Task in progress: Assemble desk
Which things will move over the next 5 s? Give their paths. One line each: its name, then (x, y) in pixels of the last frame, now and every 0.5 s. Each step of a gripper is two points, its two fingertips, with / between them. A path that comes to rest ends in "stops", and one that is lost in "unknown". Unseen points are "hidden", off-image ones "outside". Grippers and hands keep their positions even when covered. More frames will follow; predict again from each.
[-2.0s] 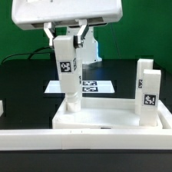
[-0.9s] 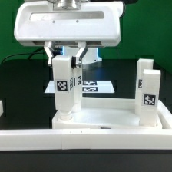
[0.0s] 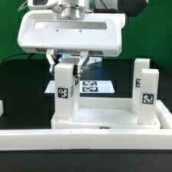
white desk leg: (64, 93) (65, 93) (65, 93) (65, 93) (65, 93) (64, 93) (68, 93) (69, 94) (71, 95) (72, 96) (73, 96)
white desk top: (107, 116) (107, 116) (107, 116) (107, 116) (107, 116) (108, 116) (110, 116) (111, 116) stops
gripper: (57, 74)/(74, 75) (49, 74)/(82, 76) (51, 73)/(85, 74) (52, 74)/(86, 72) (45, 81)/(78, 79) (54, 81)/(68, 80) (58, 80)/(67, 82) (65, 82)/(66, 84) (60, 81)/(83, 83) (57, 84)/(91, 81) (65, 86)/(84, 84)

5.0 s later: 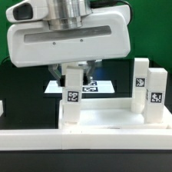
white desk leg: (73, 96) (72, 97) (72, 98) (72, 98) (72, 98) (71, 98) (69, 97) (69, 96) (71, 98) stops
gripper: (65, 86)/(84, 84) (64, 86)/(77, 87) (69, 85)/(72, 90) (61, 85)/(84, 89) (54, 86)/(87, 86) (54, 87)/(82, 84) (61, 85)/(76, 86) (67, 83)/(70, 86) (65, 81)/(72, 88) (58, 82)/(83, 85) (51, 86)/(86, 84)

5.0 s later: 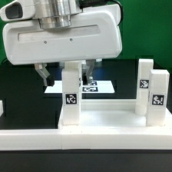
gripper: (51, 86)/(86, 84) (61, 85)/(75, 85) (68, 83)/(73, 86) (73, 83)/(70, 87) (73, 83)/(84, 89) (73, 81)/(94, 86) (48, 84)/(82, 83) (56, 86)/(78, 86) (63, 86)/(74, 87) (72, 84)/(73, 89) (74, 85)/(70, 90)

